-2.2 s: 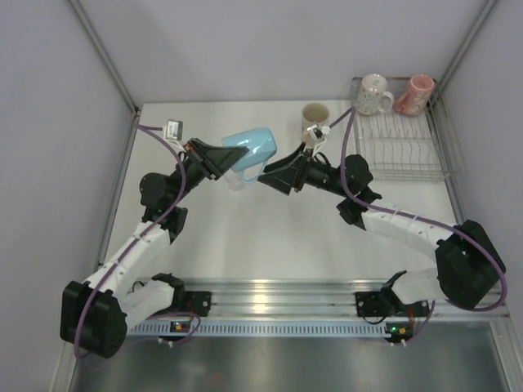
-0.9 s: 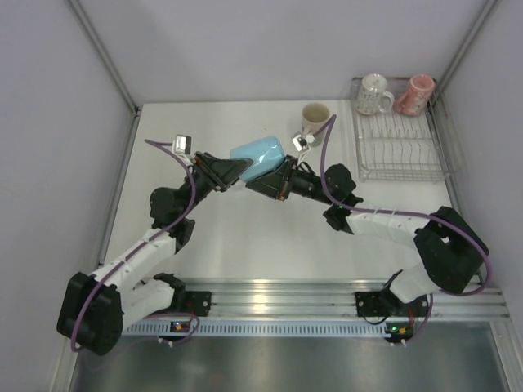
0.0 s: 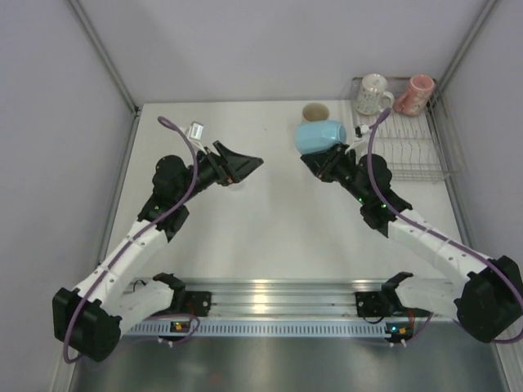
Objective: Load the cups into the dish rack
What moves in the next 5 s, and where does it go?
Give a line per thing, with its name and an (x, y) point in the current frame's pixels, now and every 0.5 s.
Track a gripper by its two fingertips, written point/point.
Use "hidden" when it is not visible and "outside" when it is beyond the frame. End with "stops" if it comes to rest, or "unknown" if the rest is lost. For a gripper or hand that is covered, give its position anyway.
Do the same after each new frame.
light blue mug: (320, 137) (377, 114) (411, 97) (420, 102) (425, 107) (424, 112) (422, 114) stops
robot's left gripper: (249, 162)/(262, 159) (227, 175)/(251, 175) (222, 176)/(248, 177) stops
robot's right gripper: (304, 155)/(306, 156) (361, 131)/(364, 133) (393, 109)/(396, 111) (409, 103)/(411, 106) (415, 109)/(416, 112) (410, 115)/(412, 117) (405, 119)/(407, 121) (405, 119)/(406, 121) (405, 119)/(406, 122) (403, 119)/(405, 123) (406, 118)/(410, 123)

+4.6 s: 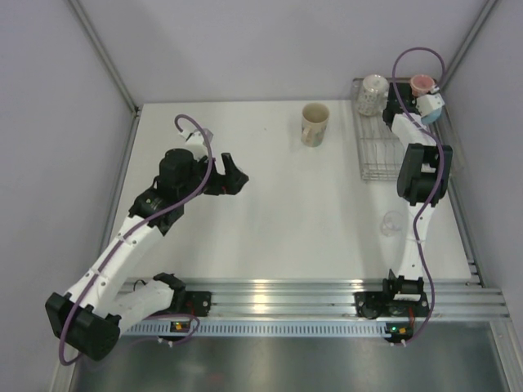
robot's left gripper: (222, 176)/(247, 177) (221, 175)/(246, 177) (220, 174)/(245, 176) (218, 174)/(243, 176) (223, 154)/(249, 155) (261, 110)/(283, 117) (286, 106)/(305, 114) (314, 114)/(329, 124) (312, 113)/(326, 123) (271, 119)/(290, 128) (235, 146)/(257, 153)
robot's right gripper: (403, 119)/(405, 124) (407, 117)/(410, 123) (414, 103)/(418, 110) (400, 91)/(405, 97) (356, 130)/(363, 133) (339, 169)/(345, 171) (340, 167)/(346, 168) (340, 168)/(346, 169) (340, 168)/(347, 169) (355, 113)/(361, 117) (331, 106)/(337, 111)

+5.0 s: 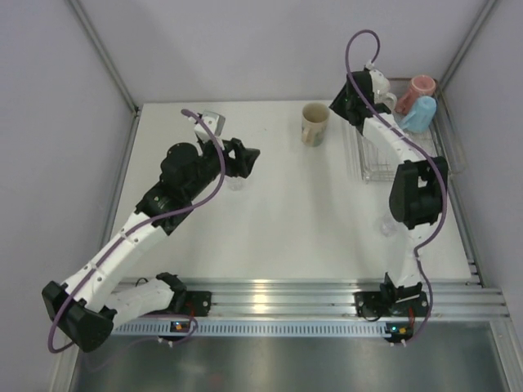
tall beige patterned mug: (315, 124) (313, 125) (297, 159) (289, 180) (283, 181) (283, 169) (285, 152) (282, 127) (283, 133) (278, 136) (276, 143)
robot's left gripper: (236, 143)/(258, 150) (233, 157)/(255, 164) (253, 154)/(272, 157) (264, 161)/(280, 161) (271, 176)/(281, 176) (274, 180)/(276, 180) (269, 150)/(271, 149) (269, 122)/(269, 121) (273, 129)/(273, 128) (265, 129)/(265, 129) (264, 140)/(264, 140)
robot's right gripper: (332, 106)/(339, 110) (325, 120)/(327, 120) (318, 150)/(318, 150) (305, 173)/(306, 173) (298, 175)/(299, 175) (286, 162)/(301, 165) (290, 164)/(303, 160) (282, 170)/(286, 164) (270, 163)/(272, 159) (253, 163)/(253, 163) (256, 171)/(256, 172)

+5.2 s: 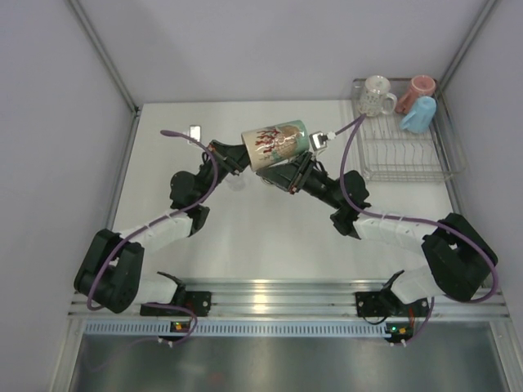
tall beige patterned mug: (275, 146) (274, 147) (278, 146) (320, 134) (366, 116) (397, 93) (403, 98) (396, 103) (393, 106) stops
robot's left gripper: (262, 143)/(262, 143) (261, 145)/(261, 145) (260, 148)/(262, 148) (253, 152)/(259, 150) (229, 149)/(248, 143) (223, 160)/(245, 155) (220, 161)/(243, 157) stops
robot's right gripper: (259, 168)/(258, 169) (259, 170)/(258, 170) (261, 166)/(261, 167) (293, 152)/(293, 154) (349, 131)/(350, 133) (375, 108)/(377, 111) (377, 110)/(380, 113) (376, 117)/(379, 120) stops

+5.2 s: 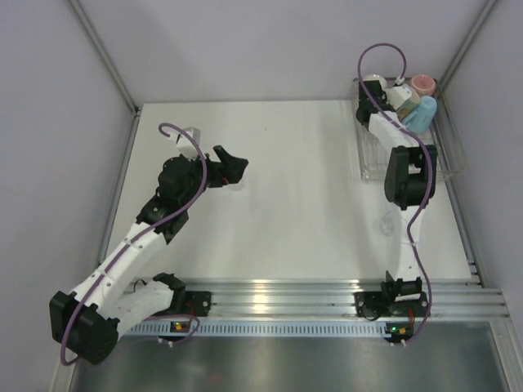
tall beige patterned mug: (396, 107) (396, 108) (395, 108) (395, 108) (395, 108) (395, 108) (395, 108) (390, 108) (385, 109) stops
robot's right gripper: (374, 117)/(378, 121) (369, 112)/(374, 117) (367, 117)/(372, 121) (366, 116)/(370, 120) (355, 113)/(361, 116) (405, 81)/(405, 81) (410, 87)/(410, 87) (403, 95)/(403, 95) (391, 96)/(391, 96) (393, 97)/(394, 97) (394, 85)/(411, 93)

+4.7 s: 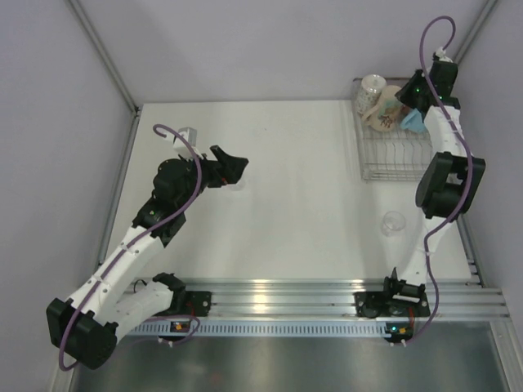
small clear glass: (235, 177) (235, 177) (235, 177) (235, 177) (235, 178) (235, 179) (248, 174) (272, 157) (284, 156) (289, 164) (288, 165)
robot's left gripper: (223, 162)/(246, 159) (221, 158)/(246, 156) (214, 157)/(242, 156) (216, 163)/(241, 165) (232, 177)/(247, 179) (239, 181)/(243, 182) (252, 171)/(253, 171) (272, 151)/(272, 150) (279, 151)/(279, 151) (283, 159)/(282, 159) (282, 161)/(281, 160)
robot's right gripper: (395, 95)/(396, 96) (369, 87)/(396, 96) (314, 170)/(338, 170) (317, 180)/(341, 179) (314, 181)/(338, 180) (313, 180)/(337, 179) (308, 182)/(330, 181) (305, 183)/(318, 176) (304, 180)/(310, 170) (291, 170)/(298, 159) (290, 166)/(294, 161)

